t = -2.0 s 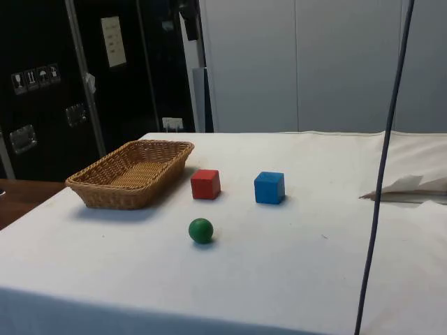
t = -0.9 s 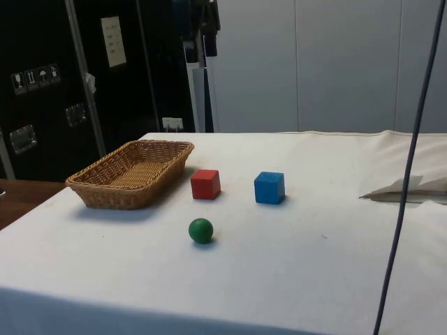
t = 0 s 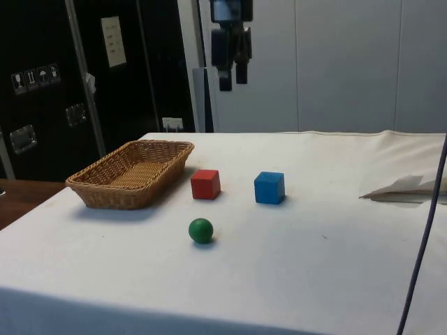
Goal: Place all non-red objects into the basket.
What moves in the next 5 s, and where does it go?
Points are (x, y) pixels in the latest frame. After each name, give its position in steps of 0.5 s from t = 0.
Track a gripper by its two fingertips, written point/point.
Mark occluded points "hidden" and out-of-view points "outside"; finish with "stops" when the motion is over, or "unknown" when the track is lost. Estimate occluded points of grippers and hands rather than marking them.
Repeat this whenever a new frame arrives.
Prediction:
blue cube: (270, 188) (270, 188) (270, 188) (270, 188) (270, 188) (270, 188) (270, 188) (269, 188) (268, 185) (263, 169) (246, 146)
black robot gripper: (226, 89)/(242, 82) (238, 119)/(254, 109) (251, 146)/(265, 133) (256, 162)/(270, 148) (260, 177)/(274, 161) (263, 192)/(276, 174) (265, 198)/(277, 179) (266, 198)/(276, 181) (267, 196)/(275, 181) (260, 178)/(269, 165) (243, 155)/(253, 144)

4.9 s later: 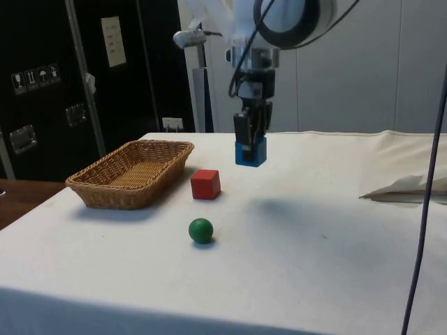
blue cube: (251, 151) (228, 129) (206, 119) (188, 125) (170, 131) (160, 138) (157, 146) (158, 153) (158, 161) stops
black robot gripper: (248, 160)/(258, 148) (225, 137)/(236, 128) (202, 126)/(214, 118) (184, 133)/(195, 124) (165, 140)/(177, 131) (155, 147)/(167, 137) (152, 153)/(165, 143) (148, 158)/(166, 145) (145, 163)/(168, 148) (146, 146)/(171, 133) (145, 137)/(171, 126)

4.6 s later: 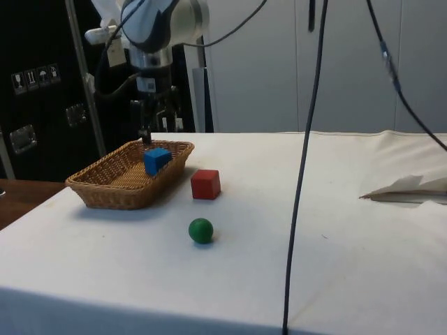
black robot gripper: (147, 142)/(171, 131) (145, 136)/(171, 124) (143, 129)/(170, 118) (141, 122)/(170, 112) (151, 131)/(180, 120) (168, 146)/(195, 133) (179, 168)/(205, 153) (182, 196)/(205, 179) (185, 222)/(206, 200) (187, 234)/(205, 212) (188, 234)/(204, 214)

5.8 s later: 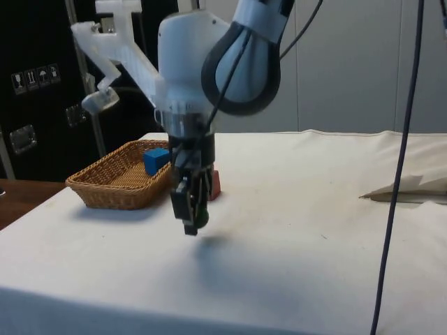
green ball: (197, 217) (192, 184) (166, 160) (140, 154) (127, 156) (127, 163) (130, 170) (136, 174) (143, 177) (147, 179) (147, 179)
black robot gripper: (191, 234)/(202, 218) (186, 199)/(198, 186) (159, 174)/(172, 163) (133, 169)/(147, 158) (119, 170)/(134, 159) (120, 177)/(133, 165) (124, 184)/(136, 172) (126, 174)/(142, 162) (129, 164)/(148, 152) (138, 149)/(159, 138) (158, 127)/(176, 118)

